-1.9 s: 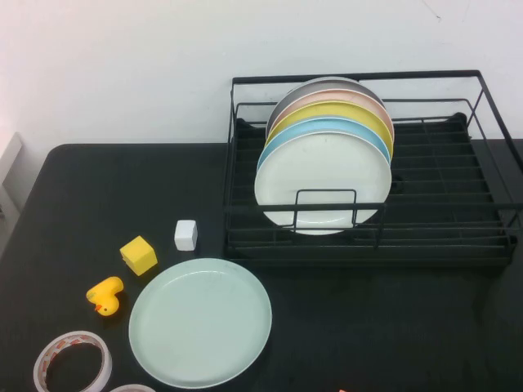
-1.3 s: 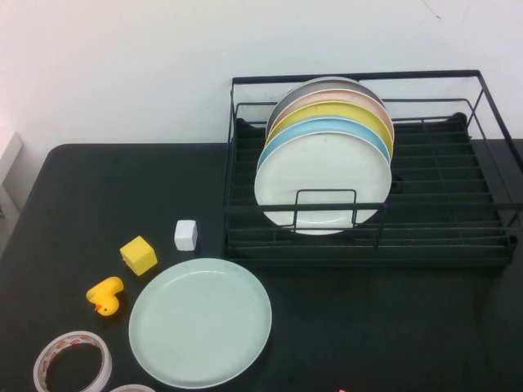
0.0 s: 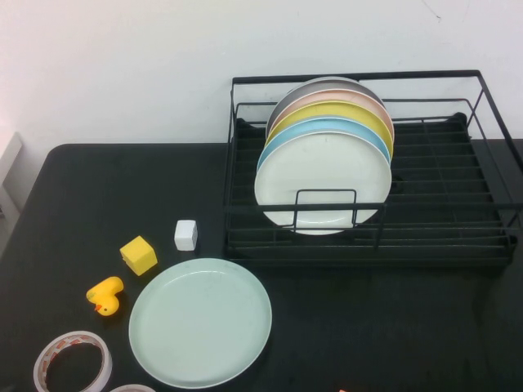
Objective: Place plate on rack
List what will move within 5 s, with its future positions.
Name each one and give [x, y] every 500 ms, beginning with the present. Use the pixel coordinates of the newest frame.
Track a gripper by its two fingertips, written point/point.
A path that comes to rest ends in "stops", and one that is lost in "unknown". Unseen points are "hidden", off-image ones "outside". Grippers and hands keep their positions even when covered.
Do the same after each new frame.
mint green plate: [200, 323] [200, 323] [200, 323] [200, 323] [200, 323] [201, 324] [204, 328] [204, 329] [204, 329] [214, 330] [212, 340]
robot's left gripper: outside [16, 369]/[15, 369] [2, 349]/[2, 349] [63, 305]/[80, 307] [118, 327]/[159, 327] [136, 339]/[174, 338] [128, 338]/[167, 338] [125, 330]/[163, 332] [135, 337]/[161, 337] [162, 331]/[164, 331] [151, 337]/[151, 337]

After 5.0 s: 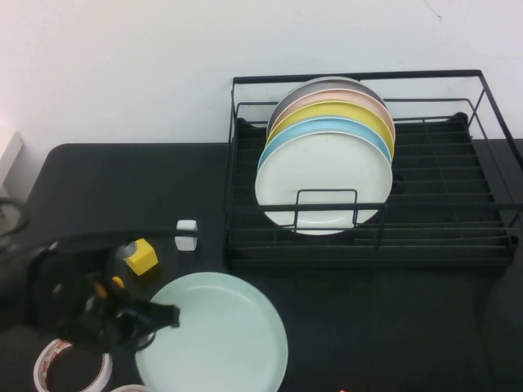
mint green plate: [212, 340] [187, 276] [182, 227] [252, 237] [288, 226] [302, 202] [315, 177] [318, 170] [321, 162] [324, 154] [324, 189]
robot's left gripper: [151, 337]/[151, 337] [108, 269]/[109, 269] [76, 222]/[76, 222] [116, 204]/[116, 204] [211, 215]/[211, 216] [210, 198]/[212, 199] [191, 228]/[224, 245] [140, 320]/[141, 320] [136, 339]/[136, 339] [137, 331]/[137, 331] [137, 331]/[137, 331]
robot's right gripper: outside outside outside [484, 146]/[499, 119] [351, 182]/[359, 149] [352, 225]/[353, 218] [358, 163]/[361, 153] [378, 72]/[381, 60] [342, 126]/[344, 116] [353, 137]/[355, 128] [350, 151]/[355, 133]

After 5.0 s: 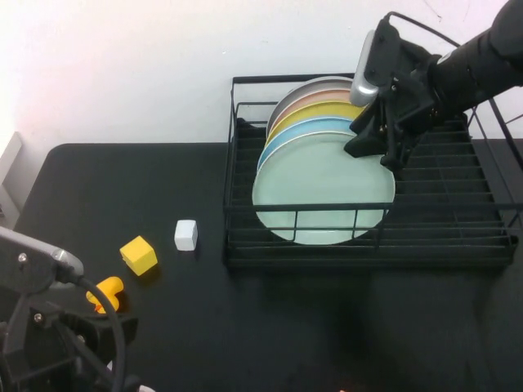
mint green plate: [324, 189] [330, 195] [334, 198] stops
robot's left gripper: [137, 331]/[137, 331] [137, 335]/[137, 335] [129, 348]/[129, 348] [58, 380]/[58, 380] [17, 371]/[17, 371] stops
robot's right gripper: [350, 151]/[355, 133] [388, 59]/[392, 52] [403, 43]/[404, 43] [486, 24]/[486, 24] outside outside outside outside outside outside outside

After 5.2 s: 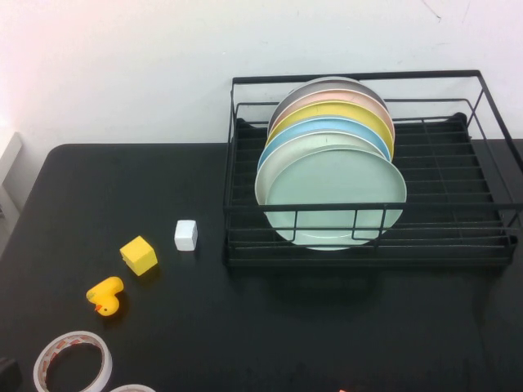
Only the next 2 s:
robot's left gripper: [18, 372]/[18, 372] [27, 378]/[27, 378] outside outside unknown

